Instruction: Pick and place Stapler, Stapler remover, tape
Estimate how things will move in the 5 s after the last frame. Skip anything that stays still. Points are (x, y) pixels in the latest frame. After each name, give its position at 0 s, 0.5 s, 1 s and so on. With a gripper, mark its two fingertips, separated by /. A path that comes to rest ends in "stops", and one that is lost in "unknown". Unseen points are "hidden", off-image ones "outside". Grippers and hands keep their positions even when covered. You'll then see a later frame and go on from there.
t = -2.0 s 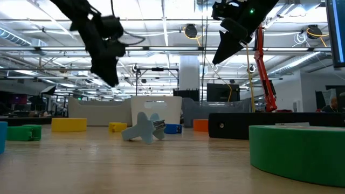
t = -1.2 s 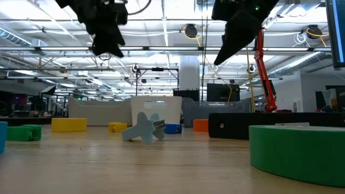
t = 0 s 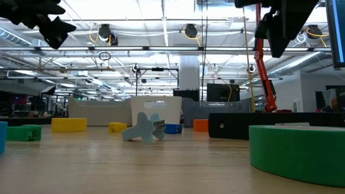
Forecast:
black stapler: (280, 127) (280, 127) (280, 127) (280, 127) (281, 127) (283, 124) (246, 78) (188, 31) (156, 14) (133, 17) (125, 5)
robot's left gripper: (75, 30)/(64, 14) (81, 33)/(68, 16) (78, 37)/(64, 20) (77, 38)/(63, 22) (77, 39)/(63, 22) (75, 43)/(63, 26) (73, 43)/(61, 24) (75, 31)/(60, 12) (81, 33)/(68, 16) (87, 13)/outside (103, 23)/(99, 9)
robot's right gripper: (290, 42)/(278, 58) (297, 58)/(285, 79) (307, 110)/(293, 113) (322, 133)/(306, 133) outside/(329, 145) (336, 141)/(324, 139) (300, 92)/(296, 101) (196, 47)/(197, 53) (162, 35)/(165, 38) (138, 43)/(141, 45) (124, 21)/(128, 28)

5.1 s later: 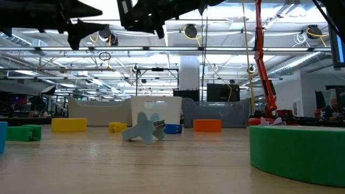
black stapler: (124, 2) (123, 13) (117, 23) (115, 18) (117, 18) (118, 17) (118, 17) (118, 16) (116, 14) (117, 19) (116, 42)
robot's left gripper: (107, 28)/(104, 15) (117, 41)/(117, 28) (118, 38)/(116, 25) (119, 41)/(118, 30) (124, 42)/(124, 31) (125, 41)/(125, 29) (125, 41)/(125, 29) (125, 45)/(126, 27) (130, 36)/(129, 18) (131, 32)/(129, 20) (125, 56)/(127, 47)
robot's right gripper: (122, 18)/(126, 26) (124, 29)/(128, 38) (117, 38)/(122, 47) (113, 31)/(118, 42) (113, 28)/(117, 39) (114, 28)/(117, 39) (114, 26)/(117, 38) (114, 26)/(116, 38) (113, 21)/(115, 34) (113, 26)/(117, 41) (148, 65)/(151, 76)

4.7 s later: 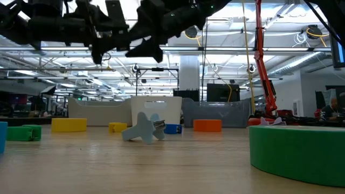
black stapler: (118, 25) (115, 53) (112, 74) (108, 90) (107, 101) (106, 101) (104, 102) (103, 103) (103, 104) (103, 104) hidden
robot's left gripper: (130, 41)/(130, 29) (120, 68)/(123, 63) (109, 89)/(111, 89) (107, 99)/(108, 101) (103, 110)/(103, 112) (99, 112)/(98, 114) (99, 109)/(98, 112) (99, 111)/(98, 113) (103, 108)/(102, 110) (100, 112)/(99, 114) (101, 111)/(99, 114)
robot's right gripper: (122, 38)/(126, 53) (162, 74)/(164, 84) (170, 80)/(173, 89) stops

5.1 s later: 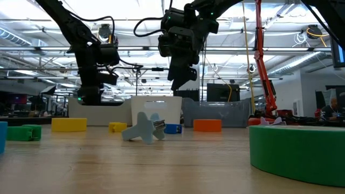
robot's left gripper: (100, 110)/(98, 114) (99, 109)/(98, 113) (98, 108)/(98, 112) (98, 108)/(97, 113) (97, 107)/(95, 114) (105, 90)/(107, 93) (105, 82)/(110, 78) (132, 57)/(139, 48) (136, 54)/(144, 44) (128, 85)/(138, 80) (110, 112)/(125, 110)
robot's right gripper: (170, 80)/(173, 89) (170, 80)/(173, 89) (170, 80)/(173, 89) (170, 80)/(173, 89) (170, 80)/(173, 89) (173, 81)/(176, 90) (192, 50)/(190, 62) (246, 49)/(240, 64) (270, 38)/(261, 56) (273, 43)/(263, 59) (270, 48)/(261, 64)

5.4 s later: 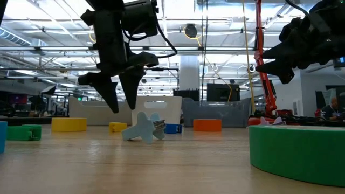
small yellow stapler: (118, 127) (118, 127) (118, 127) (115, 127) (123, 88) (107, 83) (116, 99) hidden hidden hidden hidden
robot's left gripper: (117, 112)/(132, 108) (115, 112)/(130, 109) (109, 130)/(125, 129) (110, 129)/(121, 129) (124, 90)/(129, 88) (105, 79)/(108, 80) (119, 100)/(122, 100) (127, 111)/(130, 111) (126, 112)/(132, 111) (129, 96)/(138, 92) (114, 58)/(118, 49)

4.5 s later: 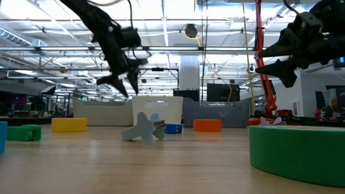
small green stapler: (24, 133) (24, 133) (24, 133) (24, 133) (25, 133) (27, 133) (31, 133) (44, 126) (83, 95) (109, 74) (99, 93)
robot's left gripper: (129, 96)/(138, 92) (114, 58)/(118, 49) (88, 66)/(80, 59) (53, 109)/(33, 109) (37, 112)/(8, 112) (36, 130)/(7, 135) (40, 138)/(13, 144) (38, 138)/(30, 139) (88, 98)/(86, 97) (104, 75)/(106, 76) (94, 94)/(96, 95)

